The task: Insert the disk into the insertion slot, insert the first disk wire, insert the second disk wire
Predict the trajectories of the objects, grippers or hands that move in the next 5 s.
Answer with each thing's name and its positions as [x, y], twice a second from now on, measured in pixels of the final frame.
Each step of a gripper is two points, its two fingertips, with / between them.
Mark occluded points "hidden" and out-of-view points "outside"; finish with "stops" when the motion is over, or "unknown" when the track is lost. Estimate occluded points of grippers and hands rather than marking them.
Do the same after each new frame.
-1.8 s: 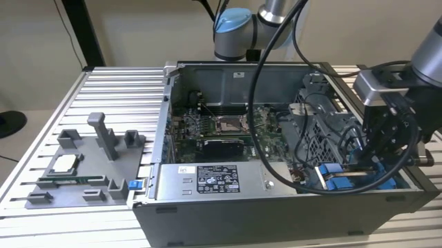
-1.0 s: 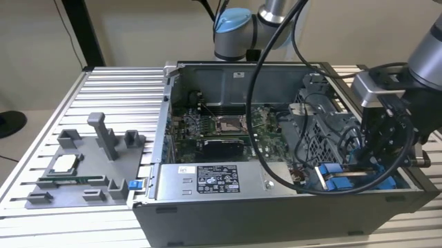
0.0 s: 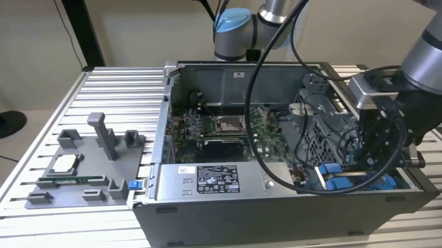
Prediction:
gripper: [361, 164]/[361, 164] [364, 160]/[364, 160] [363, 127]/[388, 169] [370, 121]/[397, 164] [379, 119]/[408, 162] [387, 121]/[417, 164] [389, 123]/[419, 166] [389, 124]/[420, 167] [387, 125]/[419, 168] [385, 125]/[416, 168] [383, 120]/[410, 164]

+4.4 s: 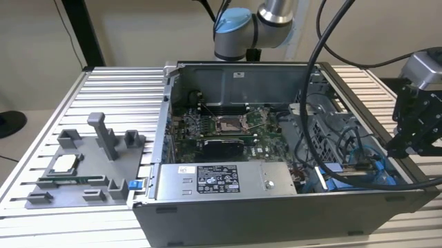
gripper: [385, 126]/[416, 169] [383, 121]/[410, 164] [390, 143]/[390, 143] [391, 142]/[391, 142] [387, 138]/[387, 138] [377, 137]/[377, 137] [365, 137]/[365, 137] [360, 139]/[360, 139] [363, 143]/[363, 143] stops

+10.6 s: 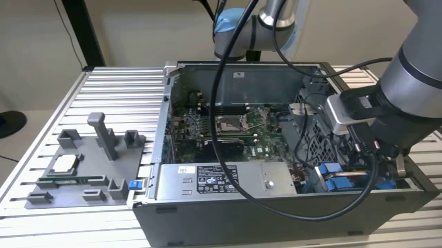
gripper: [355, 158]/[355, 158] [356, 158]/[356, 158] [355, 159]/[355, 159] [355, 159]/[355, 159] [355, 159]/[355, 159] [356, 160]/[356, 160] [356, 161]/[356, 161] [356, 162]/[356, 162] [355, 163]/[355, 163] [352, 131]/[375, 178] [358, 122]/[383, 170]

